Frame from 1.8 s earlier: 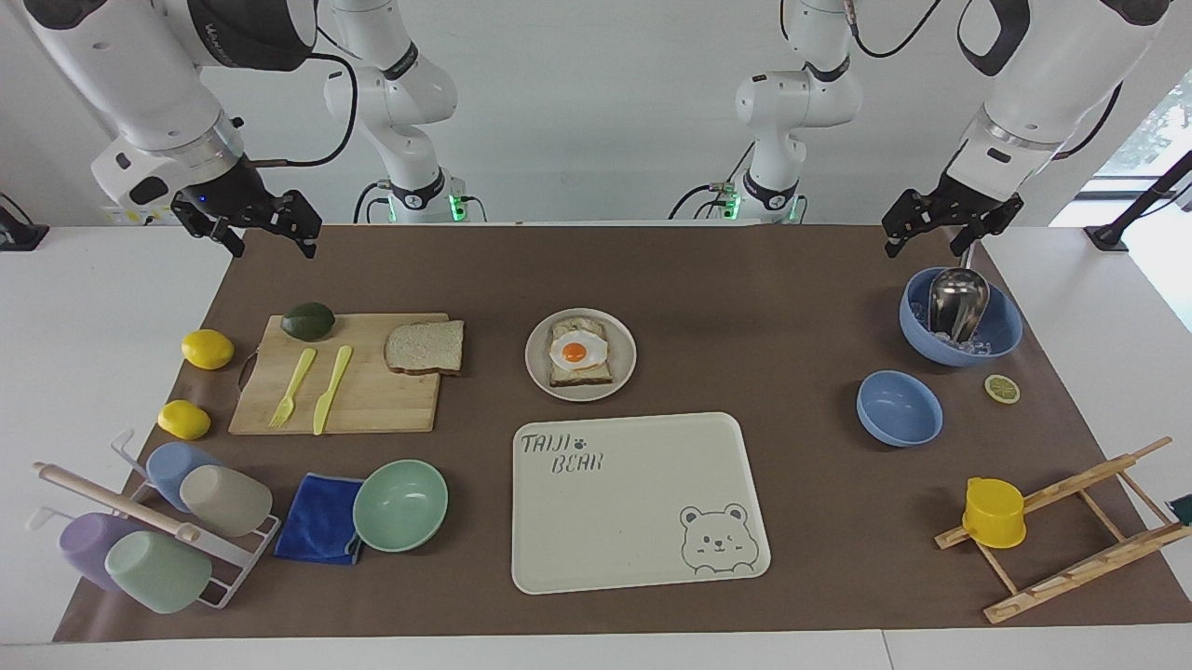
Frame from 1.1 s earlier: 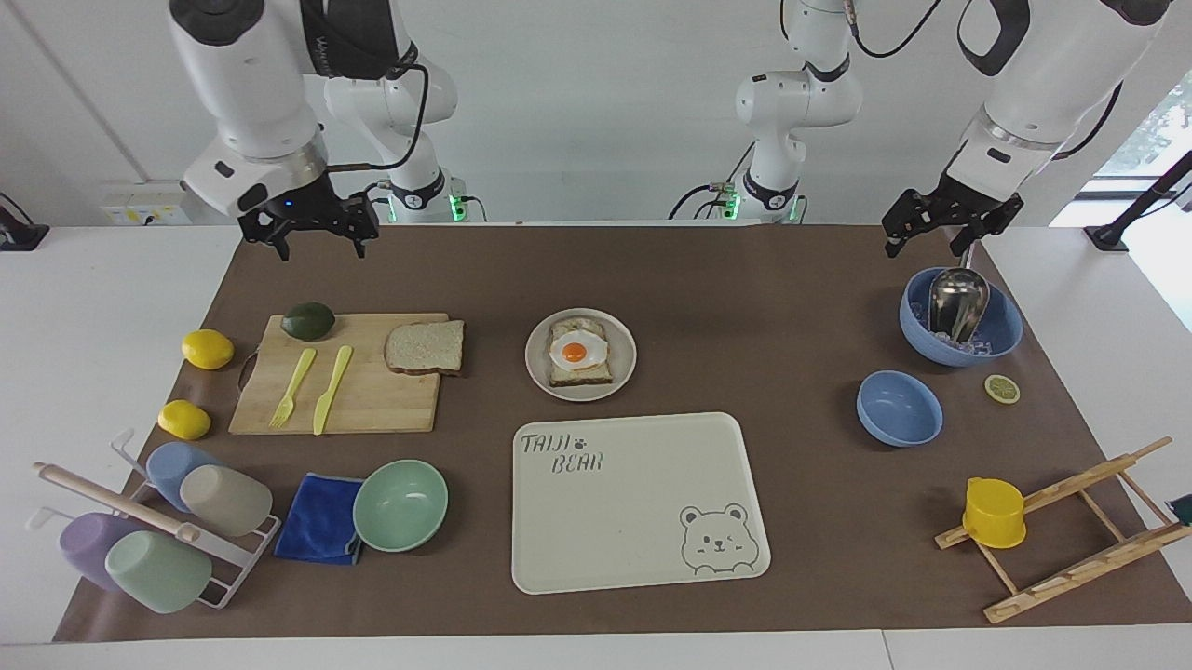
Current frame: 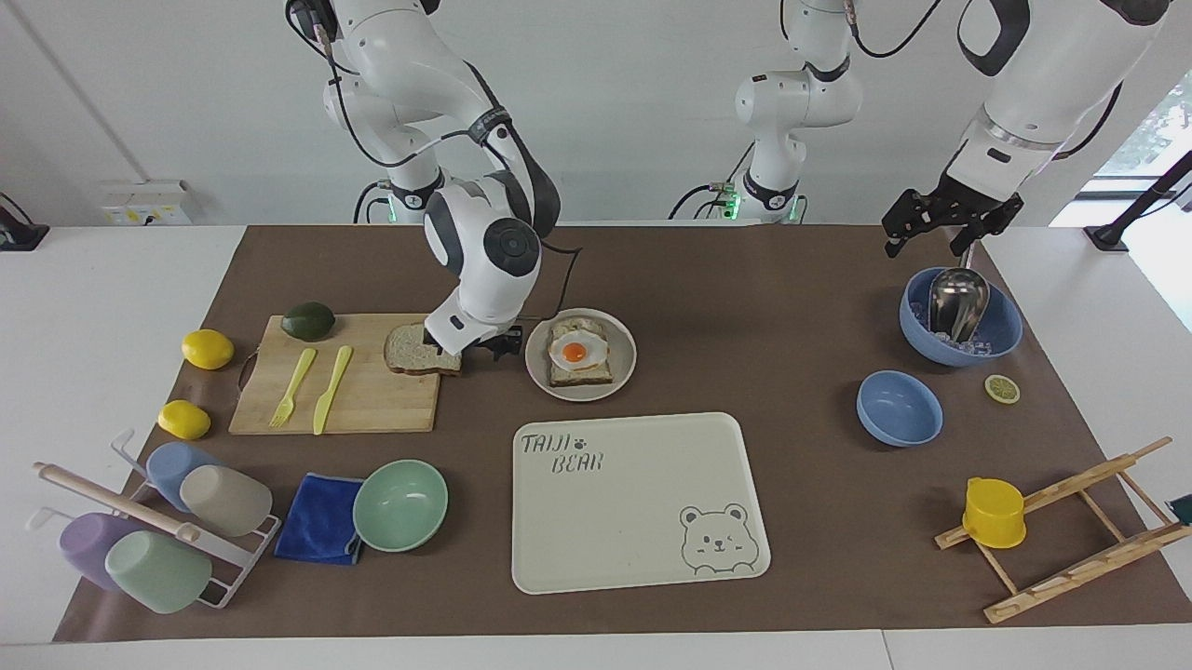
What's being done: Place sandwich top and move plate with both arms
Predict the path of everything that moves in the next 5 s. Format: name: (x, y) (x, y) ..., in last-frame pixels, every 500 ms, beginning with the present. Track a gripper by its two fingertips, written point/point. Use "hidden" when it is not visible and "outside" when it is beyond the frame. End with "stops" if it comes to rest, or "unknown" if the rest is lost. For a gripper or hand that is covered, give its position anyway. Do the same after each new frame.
plain bread slice: (425, 346) (425, 346) (425, 346) (425, 346) (420, 347) (449, 341) (515, 335) (557, 335) (563, 343) (568, 346) (572, 350)
robot's right gripper: (438, 350)/(488, 357) (438, 346)/(484, 354) (430, 345)/(475, 354) (431, 344)/(465, 350) (437, 344)/(445, 346) (459, 326)/(465, 328) (542, 313)/(547, 314) (561, 323)/(566, 323) (571, 331)/(576, 331) (581, 335)/(586, 335) (585, 337)/(592, 337)

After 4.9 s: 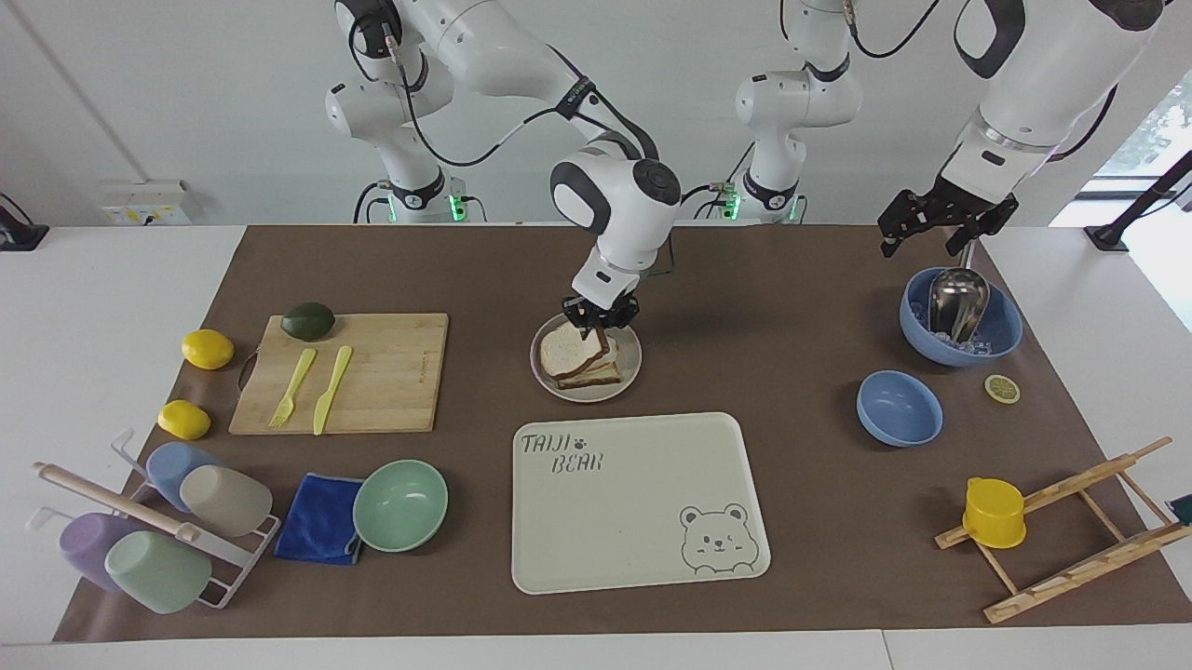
plain bread slice: (572, 350) (576, 351) (576, 350) (575, 348) (575, 348) (575, 348) (575, 348) (576, 345) (579, 337) (594, 340) (633, 361)
round white plate: (585, 356) (588, 356) (589, 356) (589, 356) (589, 356) (589, 356) (589, 356) (589, 355) (589, 352) (604, 354) (642, 375)
bread slice with egg topping: (587, 357) (588, 357) (589, 357) (589, 357) (589, 357) (589, 357) (589, 357) (589, 356) (589, 352) (604, 355) (642, 377)
robot's left gripper: (890, 252)/(951, 251) (887, 252)/(946, 251) (868, 264)/(924, 264) (762, 305)/(809, 313) (641, 351)/(684, 359) (624, 366)/(665, 373) (621, 350)/(661, 361) (628, 352)/(650, 358) (637, 355)/(639, 355) (658, 350)/(659, 350) (707, 373)/(709, 374)
robot's right gripper: (584, 337)/(590, 337) (590, 335)/(626, 333) (538, 327)/(594, 328) (371, 274)/(432, 280) (297, 258)/(362, 259) (287, 255)/(352, 256) (283, 253)/(347, 254) (271, 258)/(335, 259) (240, 256)/(302, 257) (240, 257)/(303, 258) (254, 256)/(321, 256)

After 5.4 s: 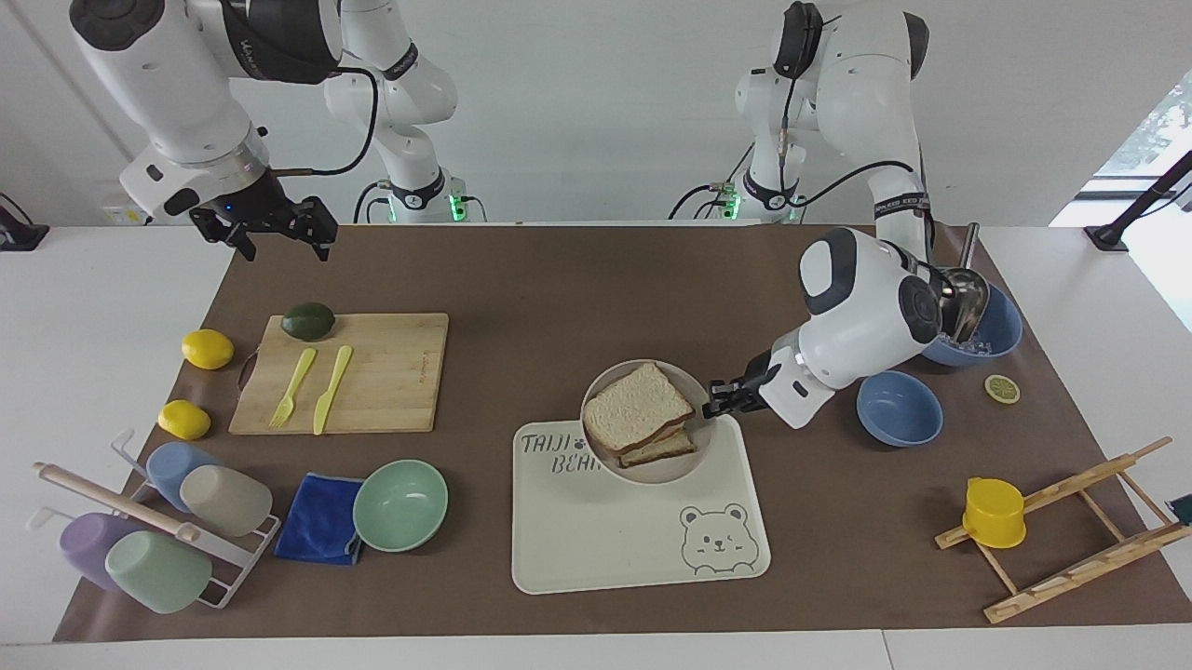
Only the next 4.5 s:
plain bread slice: (637, 408) (628, 449) (624, 477) stops
round white plate: (648, 421) (640, 462) (637, 489) stops
bread slice with egg topping: (646, 421) (638, 463) (634, 492) stops
robot's left gripper: (706, 429)/(708, 429) (693, 470)/(695, 470) (692, 474)/(695, 474) (702, 471)/(740, 465) (800, 455)/(844, 444) (851, 395)/(902, 383) (898, 315)/(955, 308) (909, 228)/(967, 227) (897, 240)/(958, 240) (892, 235)/(953, 236)

